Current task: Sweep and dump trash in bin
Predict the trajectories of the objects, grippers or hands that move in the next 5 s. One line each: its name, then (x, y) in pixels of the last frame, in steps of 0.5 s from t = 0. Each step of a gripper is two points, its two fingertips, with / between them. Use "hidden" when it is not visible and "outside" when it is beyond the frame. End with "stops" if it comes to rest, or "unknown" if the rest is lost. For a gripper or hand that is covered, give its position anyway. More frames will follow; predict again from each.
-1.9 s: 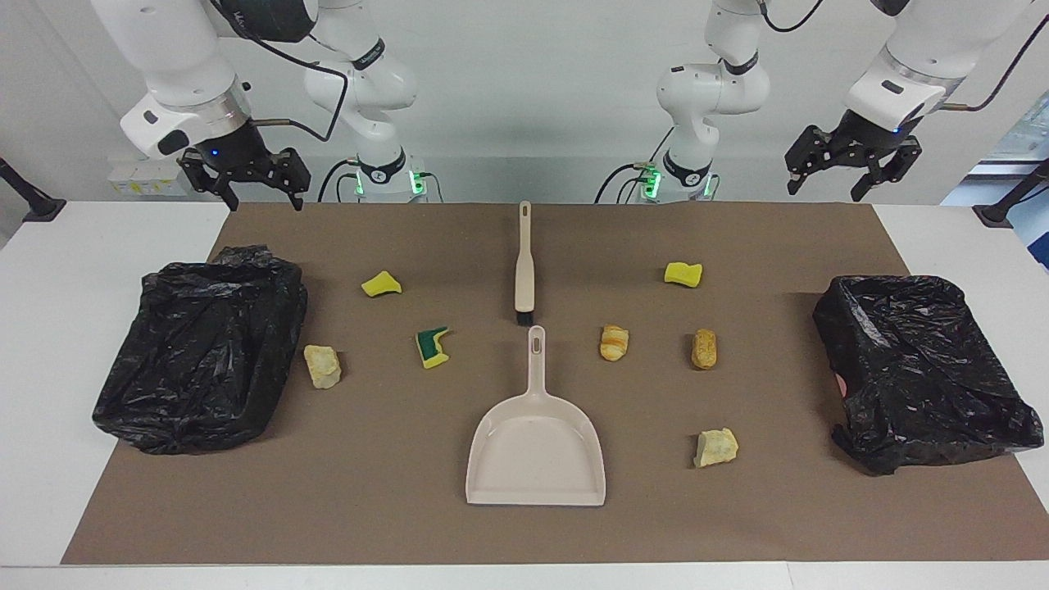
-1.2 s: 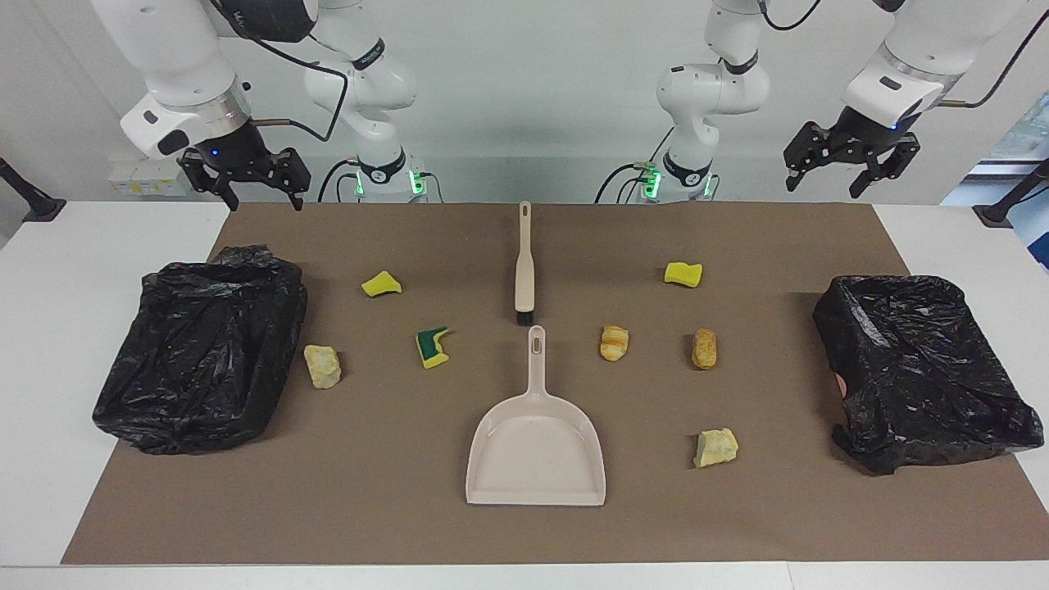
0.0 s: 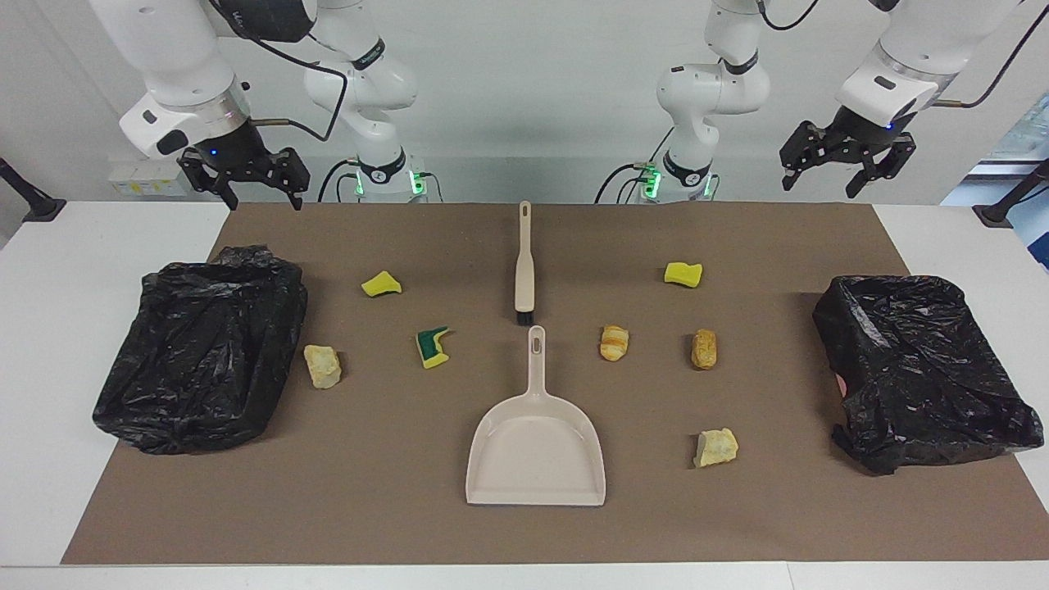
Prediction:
beige dustpan: (536, 439) (536, 439) (536, 439) (536, 439) (536, 439) (536, 439) (536, 439) (536, 439) (528, 444) (502, 448) (460, 425)
left gripper: (233, 210)/(298, 210) (249, 212)/(315, 210) (306, 255)/(369, 250) (368, 303)/(429, 297) (433, 347)/(493, 345) (486, 368)/(538, 367) (502, 372)/(548, 372) (516, 375)/(545, 375) (514, 378)/(532, 377) (479, 376)/(499, 374) (425, 354)/(444, 350)
right gripper: (785, 190)/(851, 197) (782, 188)/(848, 196) (761, 183)/(826, 194) (732, 177)/(794, 188) (656, 179)/(713, 189) (586, 184)/(638, 194) (548, 188)/(595, 196) (528, 202)/(564, 207) (522, 217)/(549, 221) (520, 230)/(542, 231) (528, 232)/(546, 232)

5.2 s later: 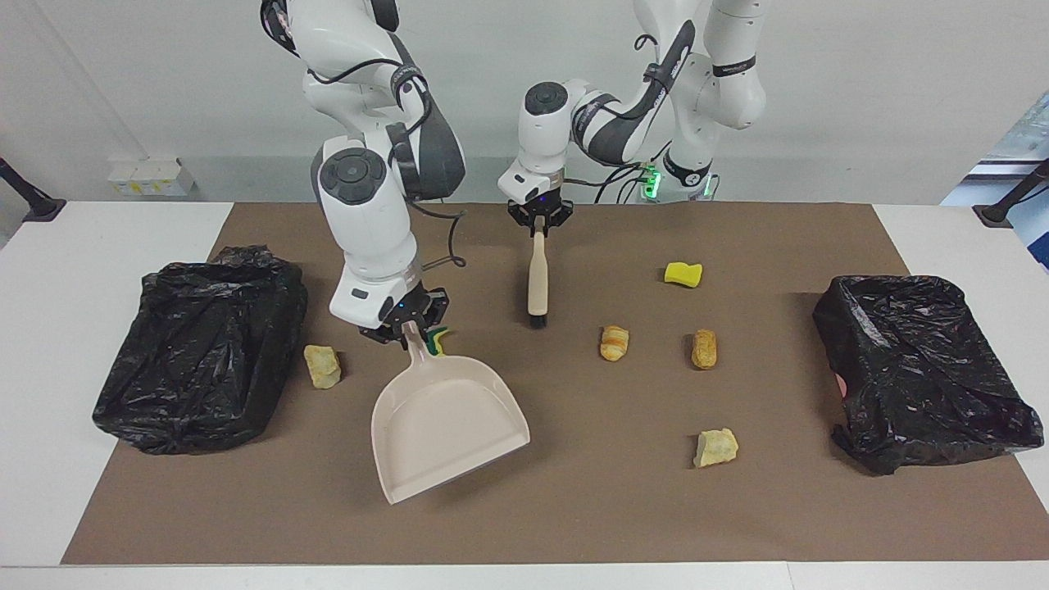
beige dustpan: (444, 416) (465, 363) (486, 339) (490, 333) (491, 325) (498, 325) (512, 323) (524, 321) (522, 316) stops
beige hand brush: (538, 270) (618, 257) (696, 249) (719, 235) (703, 242) (671, 259) (638, 273) (622, 283) (633, 295) (615, 298) (580, 289)
yellow sponge piece: (684, 274) (684, 274) (684, 274) (684, 274) (683, 274) (657, 283) (618, 292) (595, 294) (593, 295) (584, 291) (561, 286)
small striped croissant: (613, 343) (613, 343) (613, 343) (613, 343) (613, 343) (613, 343) (613, 343) (612, 343) (610, 344) (592, 344) (556, 336)
left gripper: (405, 346)/(423, 341) (408, 316)/(421, 308) (414, 311)/(424, 299) (426, 317)/(433, 304) (432, 319)/(436, 302) (440, 321)/(443, 304) (455, 323)/(458, 306) (468, 324)/(470, 307) (468, 318)/(470, 303) stops
right gripper: (531, 233)/(547, 233) (598, 215)/(613, 213) (666, 215)/(679, 210) (684, 211)/(697, 205) (666, 222)/(679, 215) (636, 234)/(649, 228) (609, 240)/(623, 236) (599, 245)/(614, 242) (616, 252)/(631, 250) (607, 253)/(621, 253) (577, 243)/(592, 244)

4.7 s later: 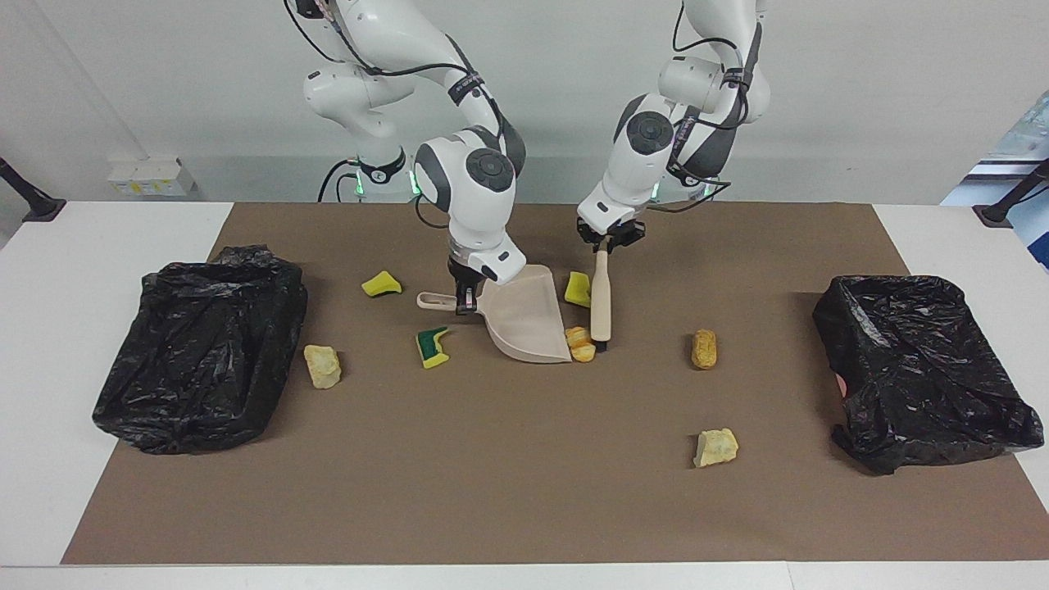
beige hand brush: (600, 295) (565, 285) (632, 301) (729, 321) (728, 323) (683, 318) (618, 303) (624, 318) (699, 359) (775, 402) (779, 425)
yellow sponge piece: (579, 288) (547, 285) (540, 284) (548, 285) stops
small striped croissant: (580, 344) (537, 330) (526, 325) stops
golden brown bread roll: (705, 347) (705, 347) (705, 347) (705, 347) (691, 345) (666, 341) (592, 329) (562, 323) stops
left gripper: (464, 313)/(467, 298) (474, 312)/(478, 297) (477, 310)/(480, 296) (477, 302)/(482, 288) stops
right gripper: (595, 251)/(610, 251) (564, 238)/(578, 239) (620, 252)/(636, 251) (710, 273)/(725, 270) (712, 277)/(728, 275) (671, 274)/(687, 274) (613, 259)/(628, 259) (616, 271)/(630, 271) (690, 309)/(705, 309) (776, 345)/(794, 348) (791, 367)/(809, 372)

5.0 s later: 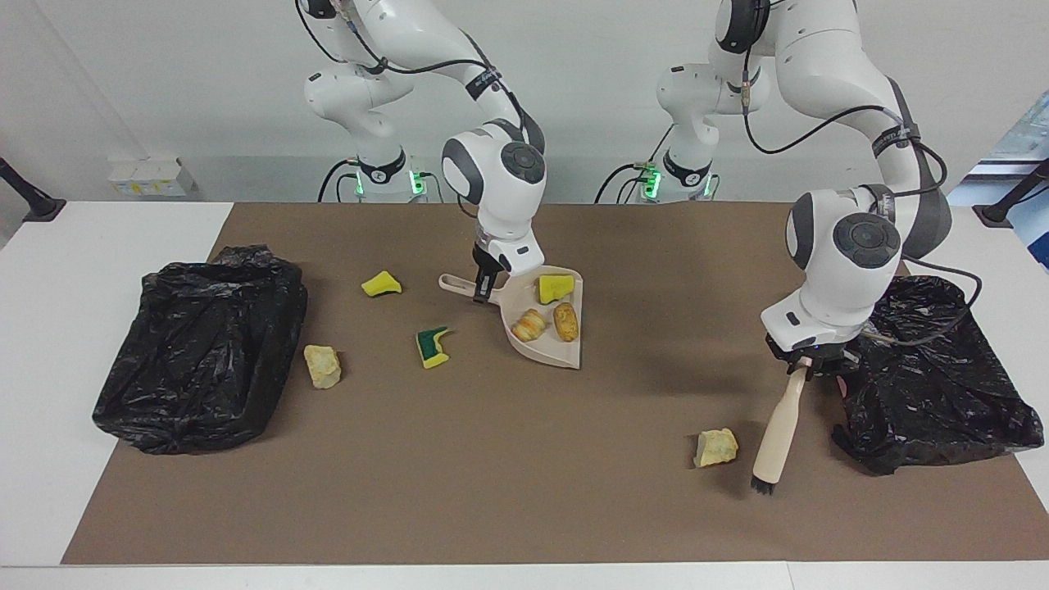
beige dustpan: (533, 313) (533, 313) (533, 313) (533, 313) (532, 313) (531, 313) (526, 314) (480, 310) (389, 301) (272, 302) (182, 306)
beige hand brush: (779, 426) (747, 420) (706, 403) (646, 356) (605, 318) (587, 293) (613, 273) (619, 270) (593, 262) (554, 244) (554, 244)
yellow sponge piece: (556, 287) (556, 287) (556, 287) (556, 287) (553, 287) (547, 287) (541, 288) (495, 280) (408, 268) (298, 271) (213, 276)
small striped croissant: (529, 326) (529, 326) (529, 326) (529, 326) (522, 324) (511, 320) (506, 322) (458, 320) (366, 312) (244, 310) (149, 312)
golden brown bread roll: (566, 323) (566, 323) (566, 323) (564, 323) (549, 317) (528, 306) (522, 309) (477, 307) (388, 302) (269, 302) (180, 306)
pale bread chunk: (716, 447) (697, 435) (666, 412) (611, 363) (575, 333) (547, 320) (544, 323) (503, 318) (418, 311) (298, 317) (211, 322)
left gripper: (480, 302)/(487, 287) (480, 302)/(487, 287) (480, 302)/(487, 287) (480, 302)/(486, 287) (477, 304)/(484, 289) (475, 305)/(482, 290) (469, 308)/(475, 293) (414, 308)/(418, 292) (304, 300)/(308, 284) (157, 289)/(164, 272) (79, 290)/(87, 273)
right gripper: (792, 369)/(810, 374) (773, 371)/(788, 378) (741, 360)/(754, 370) (680, 316)/(692, 326) (631, 277)/(644, 284) (600, 248)/(613, 252) (609, 228)/(623, 228) (610, 224)/(625, 224) (584, 218)/(599, 218) (546, 206)/(561, 206) (546, 206)/(561, 206)

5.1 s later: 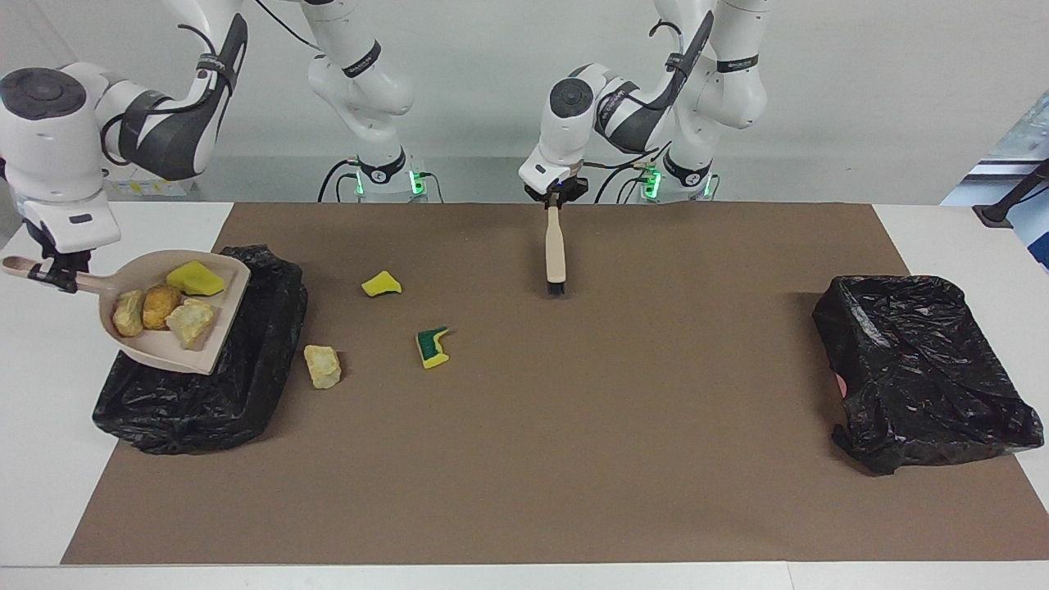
beige dustpan: (162, 306) (127, 303) (120, 297) (117, 296) (109, 292) (99, 289) (95, 290) (93, 289) (94, 285) (99, 282) (109, 286)
yellow sponge piece: (195, 277) (169, 277) (191, 272) (192, 273) (184, 269) (170, 263) (162, 261) (153, 258) (146, 249) (175, 279) (165, 327)
small striped croissant: (128, 313) (94, 301) (135, 304) (205, 330) (196, 339) stops
golden brown bread roll: (161, 306) (133, 300) (171, 296) (242, 293) stops
pale bread chunk: (192, 323) (155, 325) (176, 332) (211, 359) stops
left gripper: (62, 290)/(70, 274) (21, 266)/(34, 253) (15, 253)/(28, 239) (13, 252)/(26, 238) (7, 246)/(22, 233) (1, 242)/(15, 229) (1, 252)/(15, 239) (6, 263)/(19, 250) (7, 273)/(22, 260) (7, 284)/(24, 270) (10, 290)/(26, 275)
right gripper: (546, 206)/(561, 206) (546, 206)/(561, 206) (546, 206)/(561, 206) (545, 205)/(559, 205) (541, 202)/(556, 202) (541, 200)/(556, 200) (538, 203)/(561, 203) (538, 210)/(574, 212) (560, 227)/(607, 231) (622, 234)/(678, 241) (702, 203)/(766, 214)

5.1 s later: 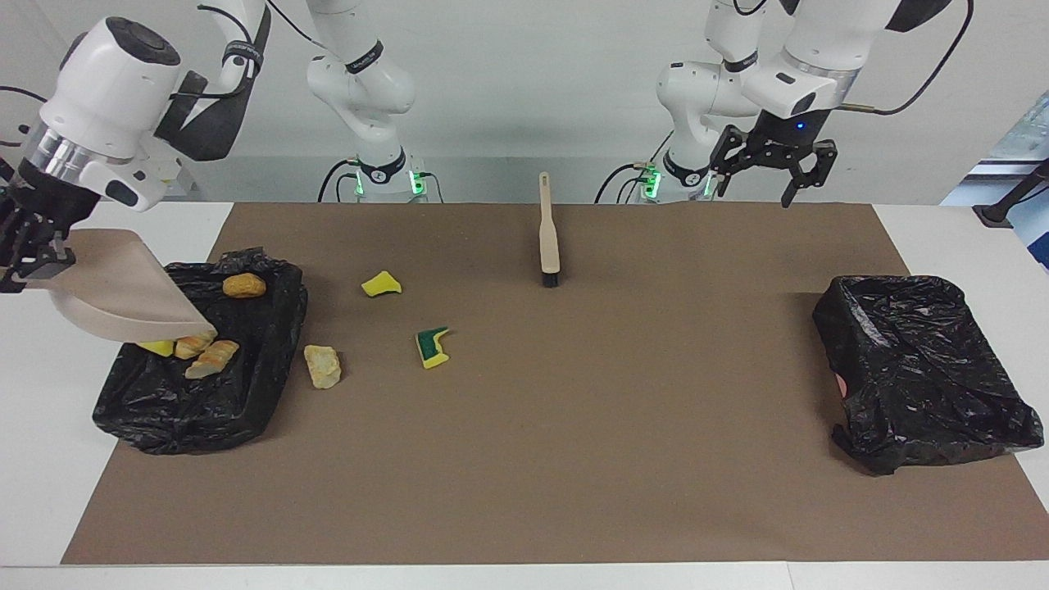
beige dustpan: (111, 287) (158, 278) (270, 280) (364, 309) (439, 339) (500, 364) (532, 385) stops
left gripper: (11, 290)/(26, 275) (58, 275)/(63, 256) (181, 256)/(189, 242) (300, 264)/(315, 255) (407, 277)/(424, 273) (483, 300)/(501, 299) (518, 323)/(539, 323) (511, 317)/(558, 315) (500, 263)/(553, 260) (518, 221)/(566, 219) (523, 210)/(566, 210)
right gripper: (720, 195)/(785, 206) (752, 188)/(818, 198) (760, 187)/(827, 197) (783, 187)/(850, 195) stops

